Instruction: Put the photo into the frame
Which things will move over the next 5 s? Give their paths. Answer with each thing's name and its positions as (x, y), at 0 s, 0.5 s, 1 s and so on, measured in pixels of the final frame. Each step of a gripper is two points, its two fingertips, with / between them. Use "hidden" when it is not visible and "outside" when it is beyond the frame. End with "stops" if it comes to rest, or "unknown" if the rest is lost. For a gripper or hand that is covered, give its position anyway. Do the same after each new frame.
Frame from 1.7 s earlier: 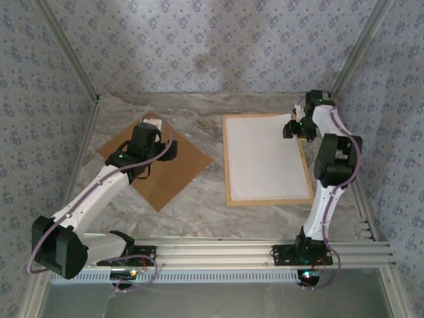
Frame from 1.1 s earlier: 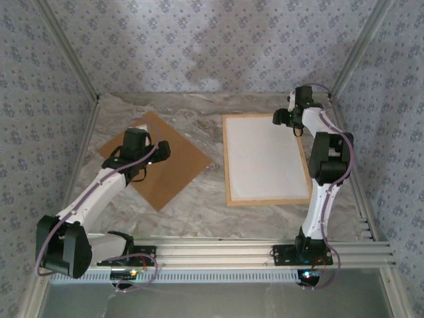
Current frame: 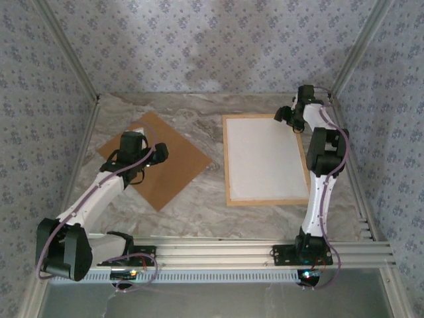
brown backing board: (154, 157) (154, 157) (154, 157) (156, 158) (162, 158) (168, 156) (167, 156) (167, 156) (166, 154) (165, 152) (164, 150)
robot's left gripper: (142, 155)/(163, 149) (129, 166)/(147, 156) (123, 175)/(139, 163) (125, 180)/(141, 167) (133, 174)/(147, 162) (131, 167)/(146, 154) (134, 168)/(148, 157) stops
robot's right gripper: (277, 119)/(290, 125) (223, 131)/(238, 130) (194, 150)/(208, 146) (194, 160)/(204, 157) (197, 172)/(205, 171) (195, 150)/(206, 149) (195, 150)/(207, 149) (195, 152)/(206, 151) (199, 153)/(207, 155) (198, 140)/(202, 143) (191, 141)/(194, 143)

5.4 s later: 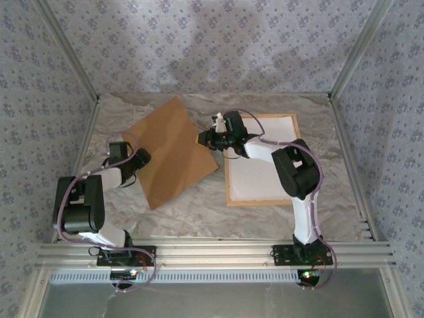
brown backing board: (165, 150) (177, 146) (231, 127) (245, 131) (259, 135) (264, 138) (263, 139) (261, 142) (260, 144) (259, 145) (256, 147)
robot's left gripper: (135, 168)/(147, 157) (145, 167)/(157, 155) (146, 156)/(157, 144) (153, 155)/(165, 144) (154, 155)/(166, 145) (155, 154)/(167, 144) (156, 155)/(168, 145) (157, 155)/(169, 145) stops
robot's right gripper: (196, 141)/(197, 142) (206, 135)/(206, 136) (265, 124)/(265, 125) (292, 133)/(292, 133) (295, 133)/(296, 133) (295, 133)/(295, 134) (292, 135)/(293, 135) (291, 138)/(292, 138) (292, 141)/(292, 141) stops

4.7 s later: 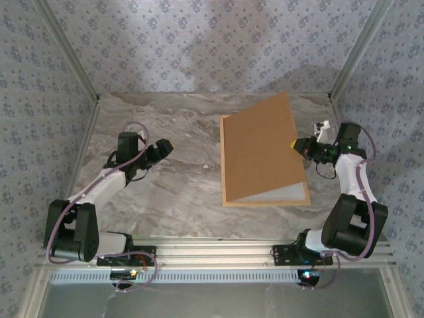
brown backing board: (258, 146) (255, 148) (251, 149) (248, 151) (233, 154) (230, 156) (227, 159) (225, 160) (224, 162) (223, 164) (220, 166)
wooden picture frame: (262, 158) (257, 160) (253, 161) (249, 162) (235, 165) (231, 165) (227, 165) (226, 165) (224, 165) (223, 164) (220, 166)
white photo sheet: (262, 158) (257, 160) (253, 161) (249, 162) (235, 165) (231, 165) (227, 165) hidden hidden hidden hidden
robot's left gripper: (159, 156)/(172, 147) (160, 156)/(172, 147) (160, 157)/(172, 147) (162, 158)/(174, 148) (168, 160)/(181, 151) (172, 161)/(186, 153) (175, 161)/(189, 153) (177, 160)/(191, 152) (176, 160)/(191, 153) (175, 159)/(190, 153) (177, 153)/(192, 147)
robot's right gripper: (291, 145)/(291, 145) (292, 141)/(292, 141) (290, 145)/(291, 145) (280, 150)/(280, 150) (266, 152)/(266, 153) (262, 157)/(264, 158) (257, 162)/(261, 164) (249, 166)/(257, 168) (251, 167)/(260, 169) (255, 166)/(266, 168) (251, 150)/(264, 153)

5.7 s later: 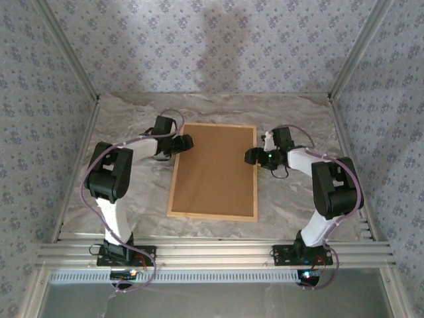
robot's left gripper: (177, 150)/(190, 145) (168, 148)/(182, 142) (162, 155)/(177, 149) (161, 156)/(176, 149) (161, 157)/(176, 150) (161, 157)/(176, 150) (163, 157)/(178, 152) (172, 155)/(181, 153) (177, 155)/(181, 155) (178, 161)/(181, 160) (178, 161)/(181, 160)
robot's right gripper: (245, 159)/(257, 163) (240, 125)/(253, 123) (224, 122)/(234, 119) (218, 125)/(228, 122) (218, 128)/(228, 126) (219, 128)/(229, 126) (221, 127)/(231, 126) (234, 127)/(244, 127) (256, 144)/(269, 146) (256, 145)/(267, 146) (255, 143)/(264, 144)

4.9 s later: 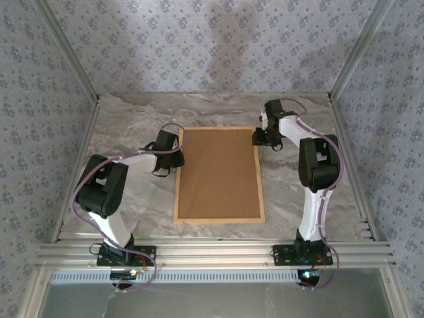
robot's right gripper: (256, 143)/(265, 144) (254, 143)/(262, 144) (253, 144)/(261, 144) (253, 144)/(260, 143) (252, 144)/(260, 142) (250, 144)/(260, 141) (248, 140)/(259, 138) (256, 137)/(263, 136) (254, 141)/(261, 140) stops

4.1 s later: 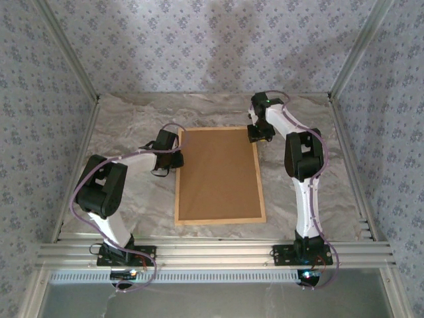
robot's right gripper: (254, 141)/(260, 140) (252, 142)/(259, 141) (252, 143)/(259, 141) (251, 143)/(260, 141) (250, 143)/(260, 140) (250, 143)/(261, 140) (250, 144)/(261, 139) (246, 144)/(258, 139) (257, 148)/(269, 144) (260, 166)/(271, 164) (257, 170)/(268, 168)

